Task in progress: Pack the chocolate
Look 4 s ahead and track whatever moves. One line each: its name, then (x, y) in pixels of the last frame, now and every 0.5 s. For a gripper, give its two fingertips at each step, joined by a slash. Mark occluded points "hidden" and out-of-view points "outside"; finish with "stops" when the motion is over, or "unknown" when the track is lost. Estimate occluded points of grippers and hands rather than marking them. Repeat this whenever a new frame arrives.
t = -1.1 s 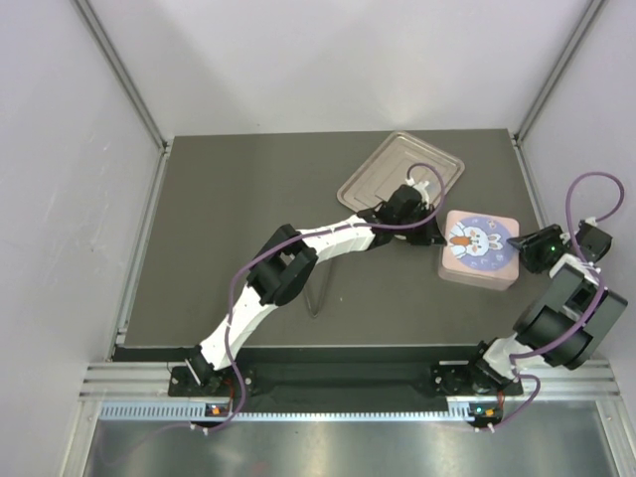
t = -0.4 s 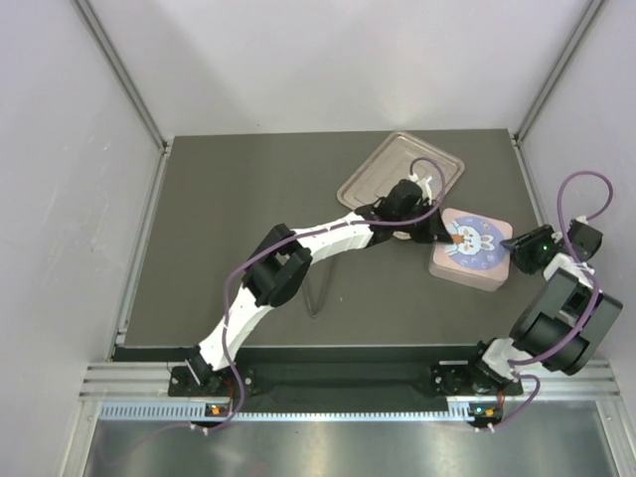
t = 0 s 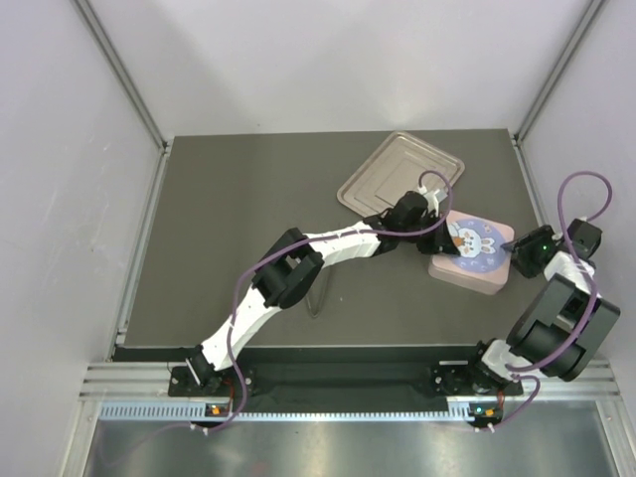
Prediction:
pink tin with rabbit lid: (472, 252) (474, 255) (475, 255) (475, 256) (475, 256) (476, 257) (479, 259) (487, 263) (493, 266)
robot's left gripper: (456, 254)/(458, 253) (455, 252)/(457, 252) (454, 252)/(456, 252) (453, 253)/(455, 253) (455, 258)/(458, 257) (403, 216)/(407, 215) (374, 227)/(379, 226) (333, 217)/(357, 215) (287, 205)/(319, 208)
robot's right gripper: (505, 249)/(512, 261) (526, 251)/(530, 256) (505, 272)/(505, 272) (520, 239)/(520, 239) (510, 234)/(510, 234) (449, 215)/(450, 215) (454, 226)/(455, 227) (437, 180)/(466, 189) (435, 218)/(468, 222)

